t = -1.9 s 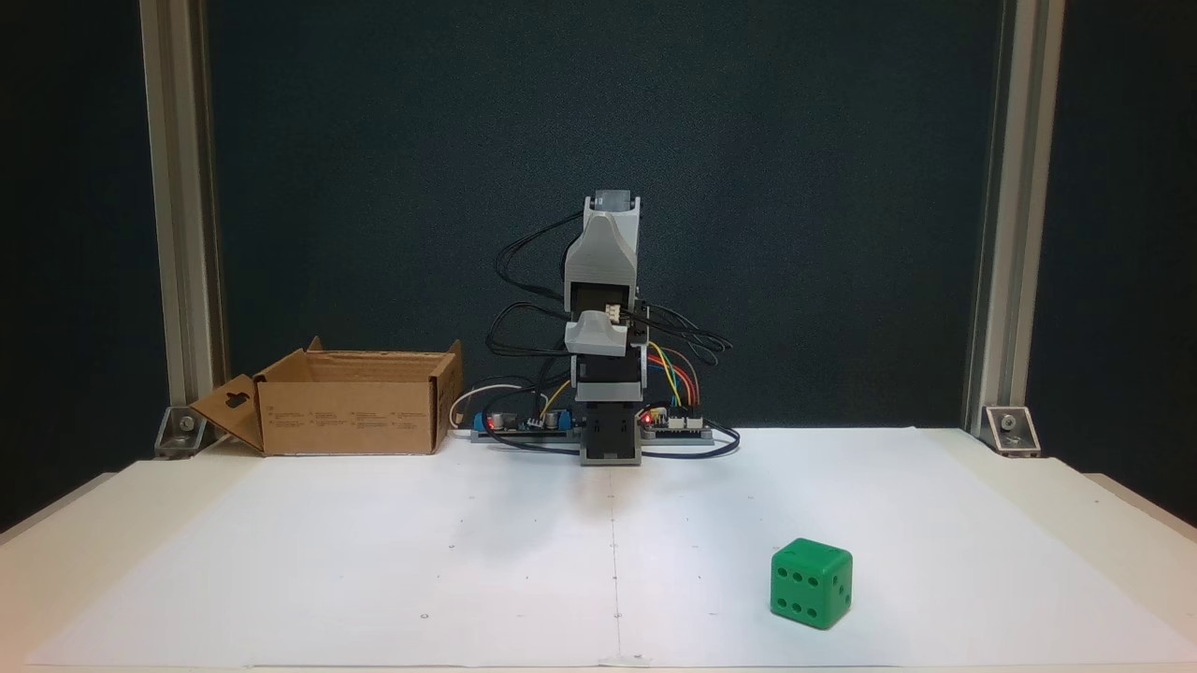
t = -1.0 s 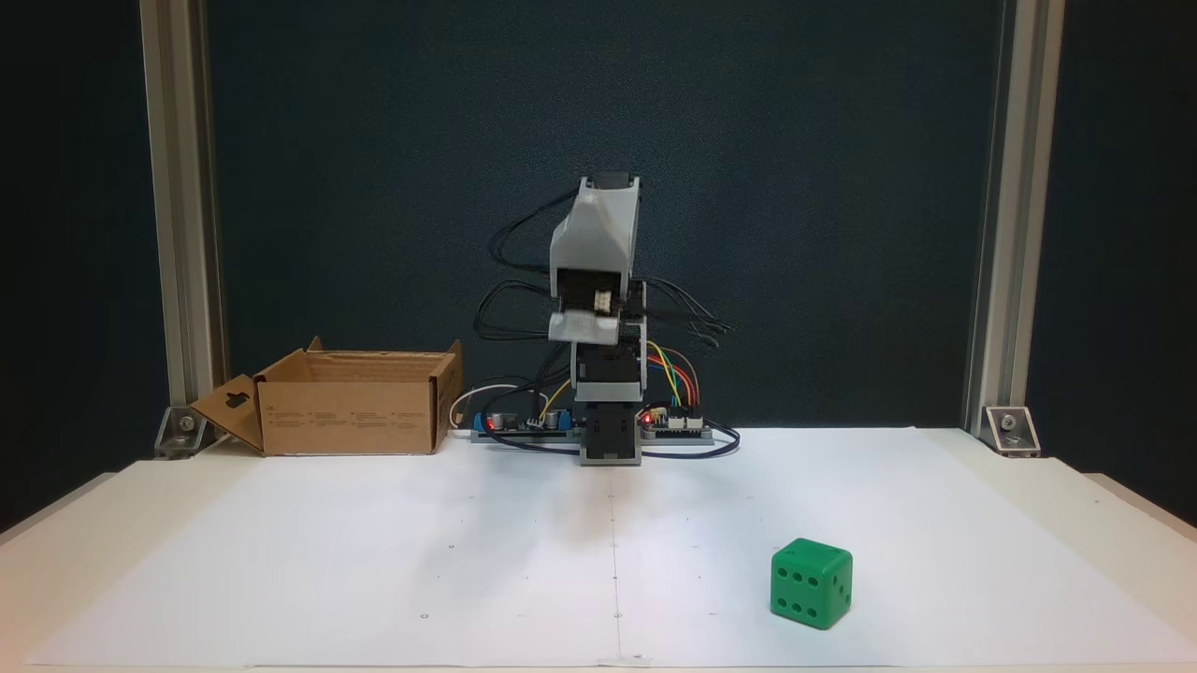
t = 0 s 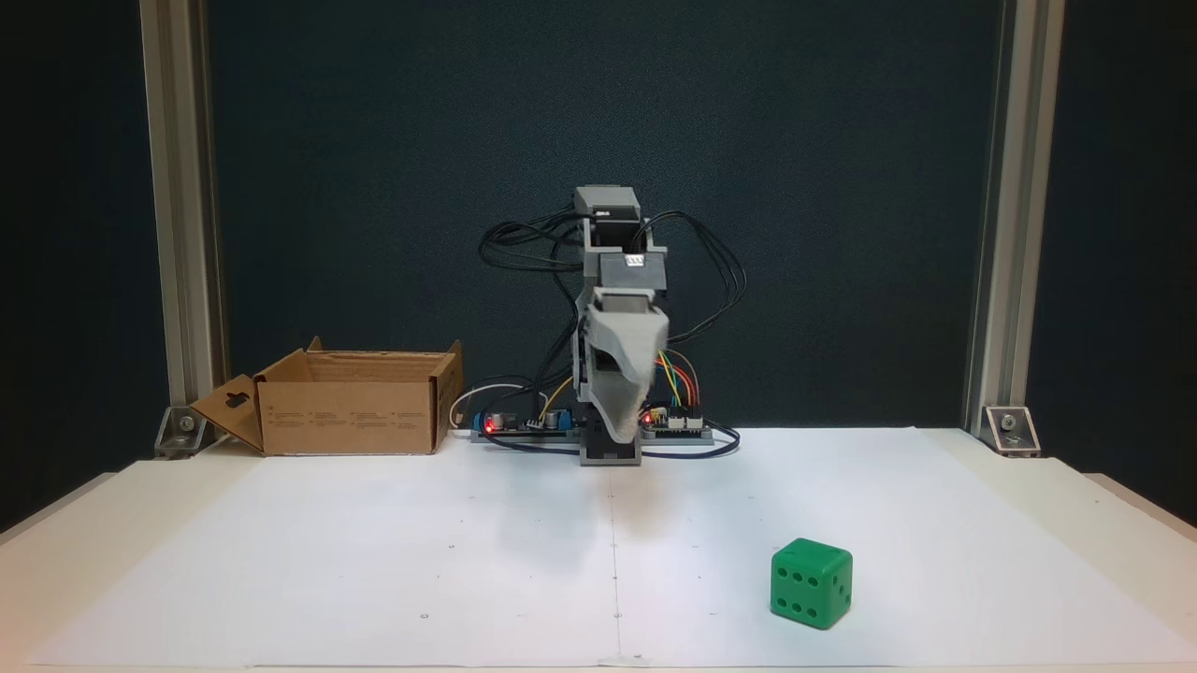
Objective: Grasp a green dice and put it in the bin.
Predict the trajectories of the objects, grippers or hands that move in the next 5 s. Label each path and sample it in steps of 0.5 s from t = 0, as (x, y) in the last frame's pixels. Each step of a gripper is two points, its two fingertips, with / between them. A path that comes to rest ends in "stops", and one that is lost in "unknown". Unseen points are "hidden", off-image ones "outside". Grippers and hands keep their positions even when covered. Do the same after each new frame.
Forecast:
gripper: (651, 339)/(652, 398) (703, 353)/(708, 400) (707, 408)/(711, 437) (736, 379)/(729, 415) (787, 271)/(778, 331) (787, 370)/(768, 399) (784, 362)/(776, 392) (780, 416)/(776, 432) (799, 455)/(791, 465) (860, 456)/(837, 465) (871, 462)/(850, 473)

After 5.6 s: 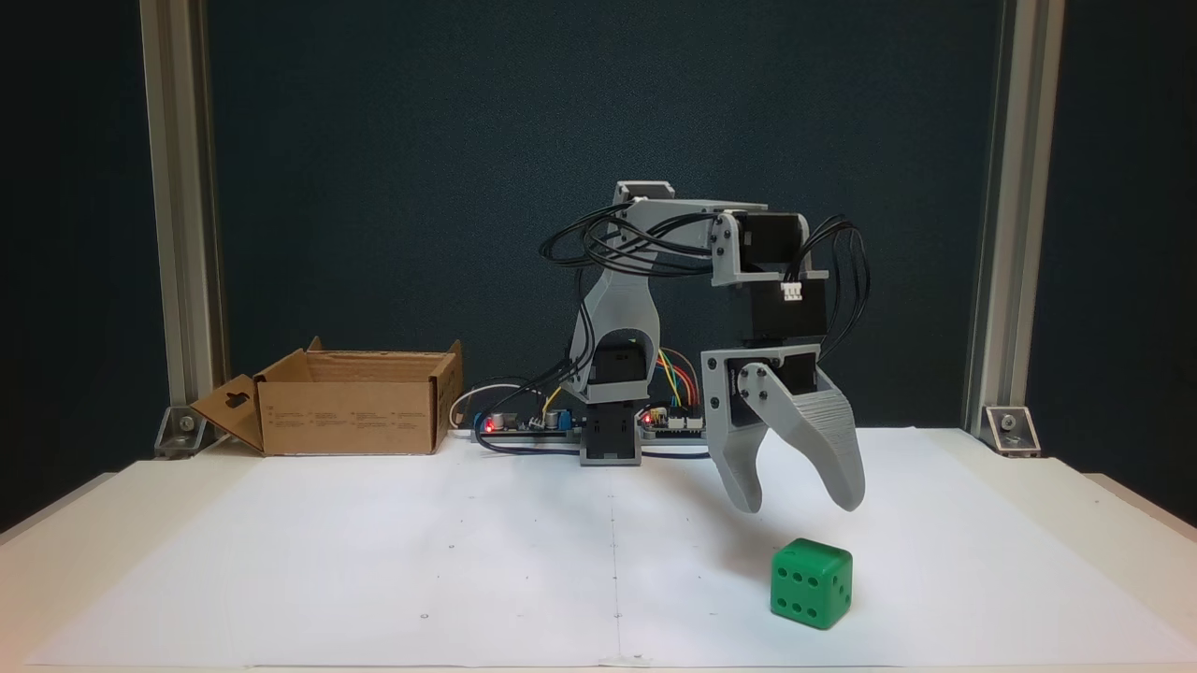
gripper: (853, 505)/(835, 507) (851, 507)/(833, 508) (854, 504)/(835, 506) (855, 517)/(835, 516) (885, 496)/(855, 504) (903, 518)/(864, 523) (890, 536)/(850, 532) (891, 540)/(850, 535) (893, 557)/(848, 548) (916, 563)/(867, 558) (916, 592)/(868, 584)

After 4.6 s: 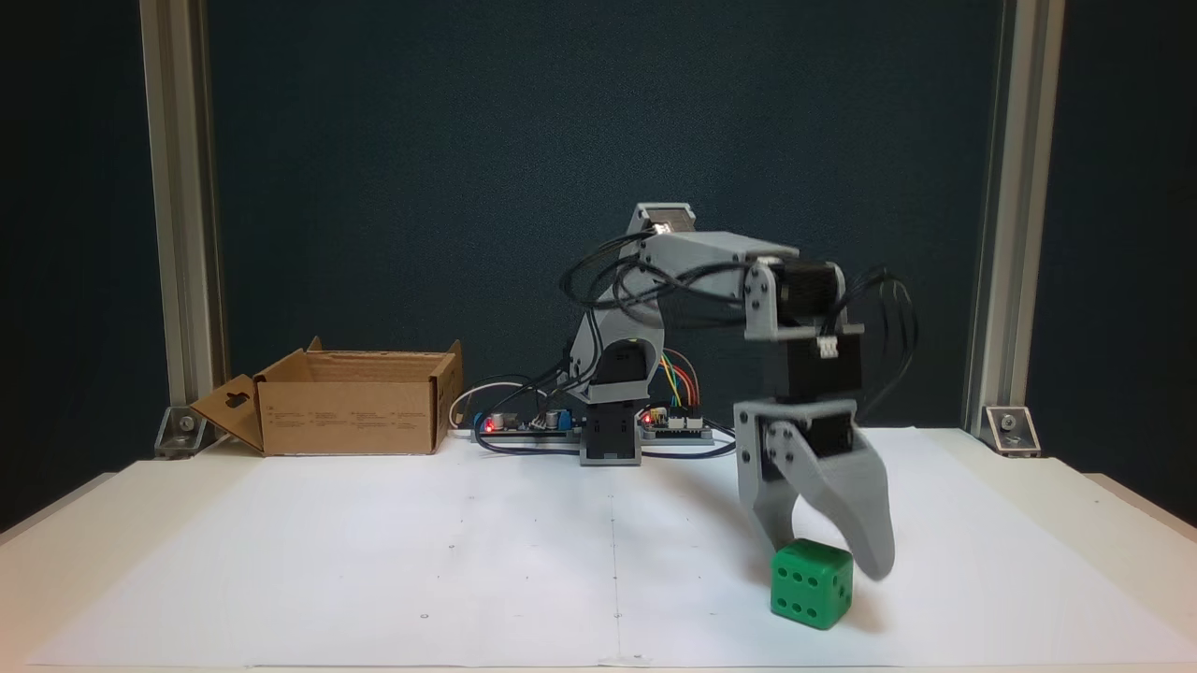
green dice: (812, 583) (814, 583) (798, 577) (797, 466) (679, 230) (462, 250) (404, 240) (397, 291) (381, 366) (365, 361) hidden
gripper: (917, 572)/(868, 566) (914, 600)/(867, 591) (871, 619)/(850, 610) (890, 494)/(863, 501) (708, 155)/(707, 199) (393, 215)/(421, 244) (321, 218)/(341, 238) (343, 275)/(356, 289) (331, 367)/(343, 380) (319, 357)/(330, 372) (305, 343)/(329, 373)

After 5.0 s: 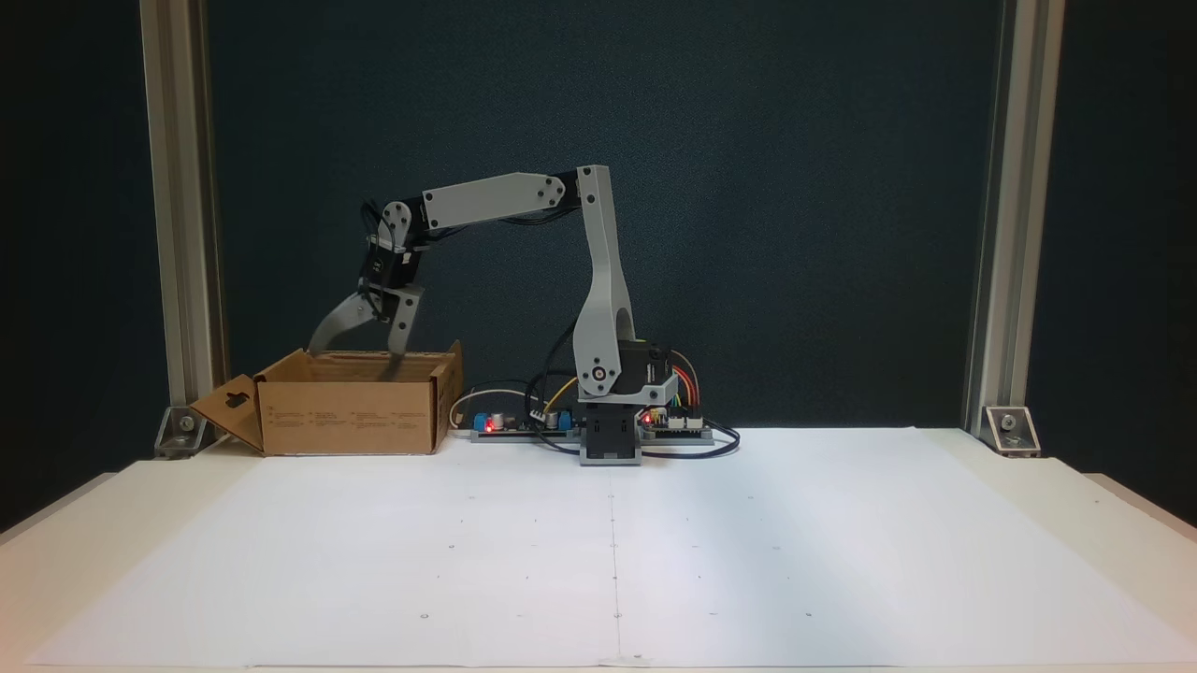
gripper: (309, 347)/(332, 375) (233, 206)/(260, 259) (328, 70)/(345, 161) (536, 52)/(538, 148) (617, 36)/(614, 127) (615, 57)/(613, 150) (602, 165)/(599, 259) (594, 191)/(591, 279) (598, 143)/(592, 217) (597, 188)/(593, 268) (597, 196)/(593, 273)

